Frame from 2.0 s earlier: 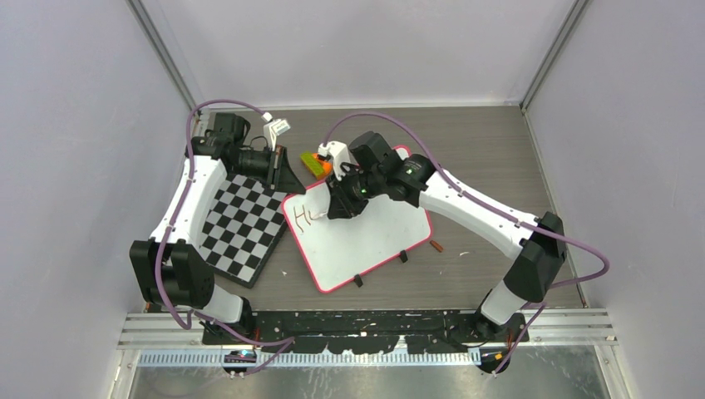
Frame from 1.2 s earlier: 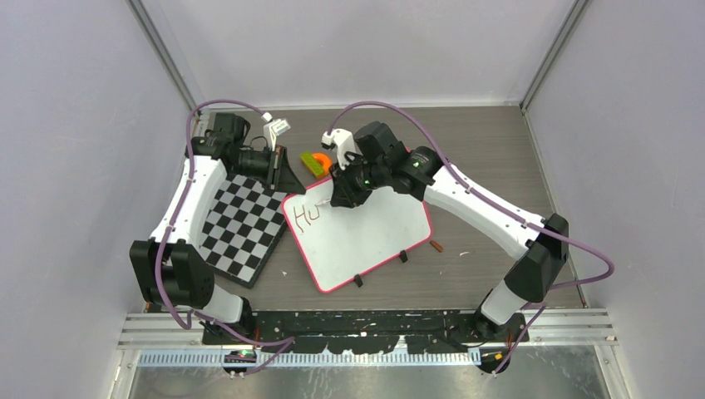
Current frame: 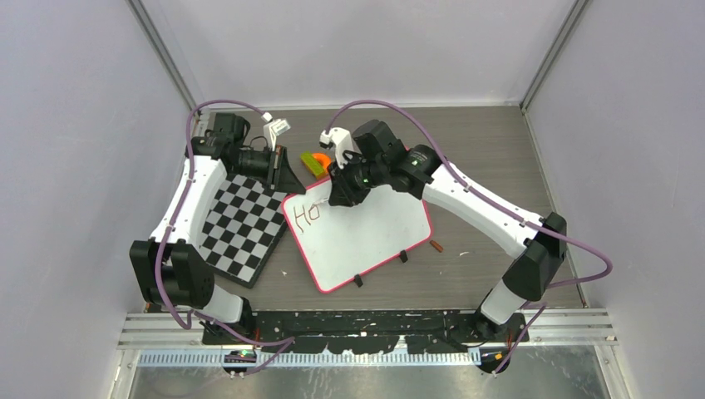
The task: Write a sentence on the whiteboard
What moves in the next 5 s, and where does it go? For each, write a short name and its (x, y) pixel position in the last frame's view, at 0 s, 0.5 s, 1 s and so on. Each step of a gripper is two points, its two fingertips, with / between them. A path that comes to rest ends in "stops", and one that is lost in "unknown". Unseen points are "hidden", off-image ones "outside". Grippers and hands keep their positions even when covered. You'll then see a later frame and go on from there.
white marker pen: (331, 201) (333, 201) (336, 206) (340, 211) (339, 213) (336, 199) (339, 196) (343, 200) stops
robot's right gripper: (332, 202)/(334, 199) (334, 200)/(336, 198) (337, 199)/(339, 196) (342, 213)/(344, 210) (338, 212)/(340, 209) (336, 200)/(339, 197) (342, 194)/(345, 191) (344, 202)/(346, 200) (341, 207)/(343, 204) (345, 205)/(347, 202) (346, 204)/(349, 201)

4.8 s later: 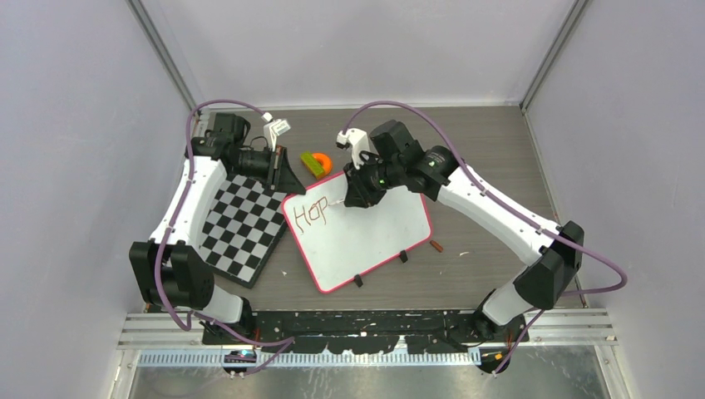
white marker pen: (346, 201) (348, 200) (350, 196) (347, 198) (345, 203) (348, 205) (352, 204) (359, 202) (377, 184) (372, 188) (365, 194)
robot's right gripper: (347, 203)/(349, 201) (350, 201)/(353, 198) (352, 196)/(355, 193) (348, 199)/(350, 196) (346, 204)/(348, 201) (349, 208)/(352, 206) (355, 206)/(357, 204) (361, 203)/(363, 200) (379, 187)/(381, 185) (374, 188)/(376, 186) (365, 197)/(367, 195)

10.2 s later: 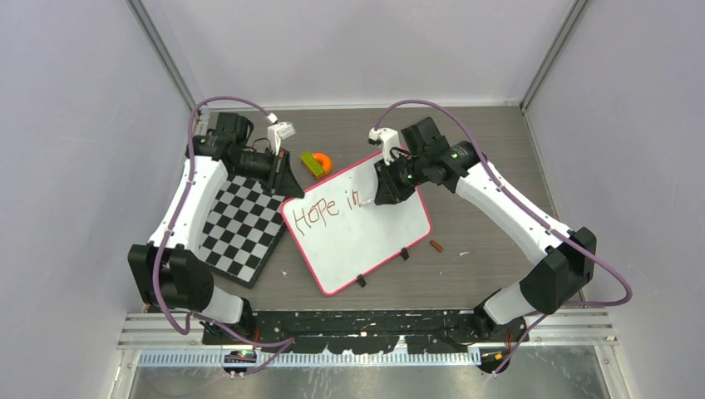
white marker pen: (376, 199) (384, 185) (380, 185) (383, 190) (382, 196) (387, 186) (387, 183) (387, 188) (387, 189) (388, 191) (388, 184)
robot's right gripper: (378, 201)/(380, 199) (386, 187)/(388, 185) (380, 187)/(383, 185) (385, 192)/(388, 190) (385, 198)/(388, 196) (389, 188)/(392, 186) (387, 184)/(390, 182) (389, 194)/(392, 193) (388, 183)/(390, 181) (390, 191)/(393, 190) (390, 184)/(392, 182)

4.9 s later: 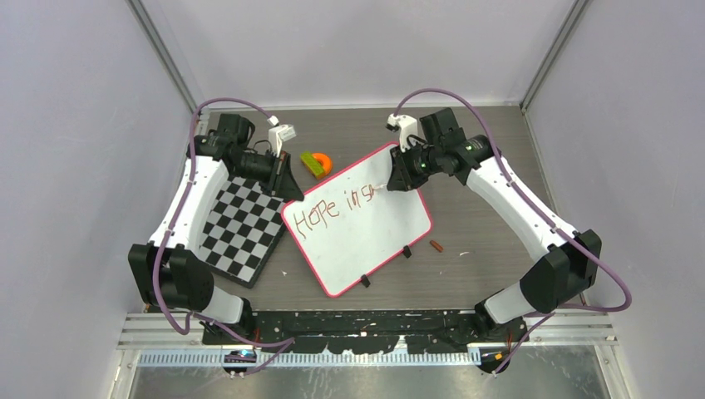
white marker pen: (388, 185) (388, 180) (390, 188) (396, 180) (398, 177) (395, 178) (391, 181) (394, 184) (396, 180) (397, 175) (398, 169)
robot's right gripper: (390, 187)/(392, 185) (390, 181)/(393, 180) (392, 190)/(395, 188) (399, 180)/(402, 178) (400, 179)/(403, 177) (396, 181)/(399, 179) (393, 182)/(395, 180) (396, 188)/(399, 186) (396, 177)/(399, 175) (398, 186)/(401, 185) (401, 174)/(403, 172)

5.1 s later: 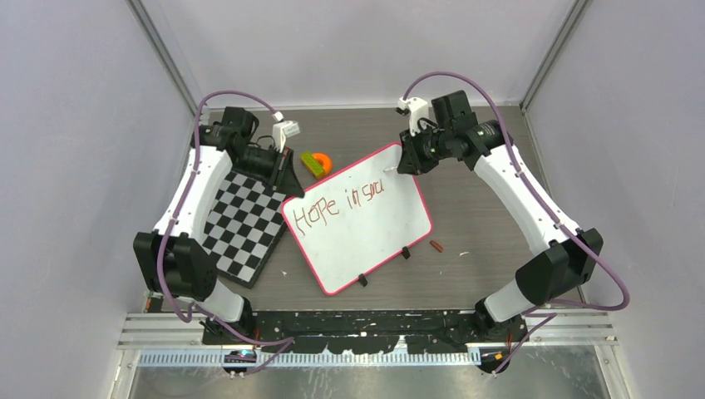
white marker pen: (399, 168) (399, 167) (400, 167) (402, 169) (405, 179) (400, 181) (389, 209) (380, 231) (373, 238) (368, 239) (362, 240)
robot's left gripper: (304, 193)/(305, 194) (304, 196)/(305, 196) (304, 196)/(305, 197) (304, 196)/(305, 197) (304, 196)/(305, 197) (308, 189)/(309, 190) (304, 190)/(311, 195) (305, 193)/(313, 198) (311, 200)/(316, 202) (313, 205)/(315, 206) (314, 205)/(315, 206)
robot's right gripper: (400, 170)/(403, 168) (401, 183)/(404, 182) (405, 172)/(408, 170) (401, 169)/(404, 168) (407, 182)/(410, 181) (401, 178)/(404, 176) (392, 209)/(393, 207) (380, 235)/(381, 232) (370, 241)/(372, 237) (364, 245)/(366, 241) (363, 241)/(364, 237)

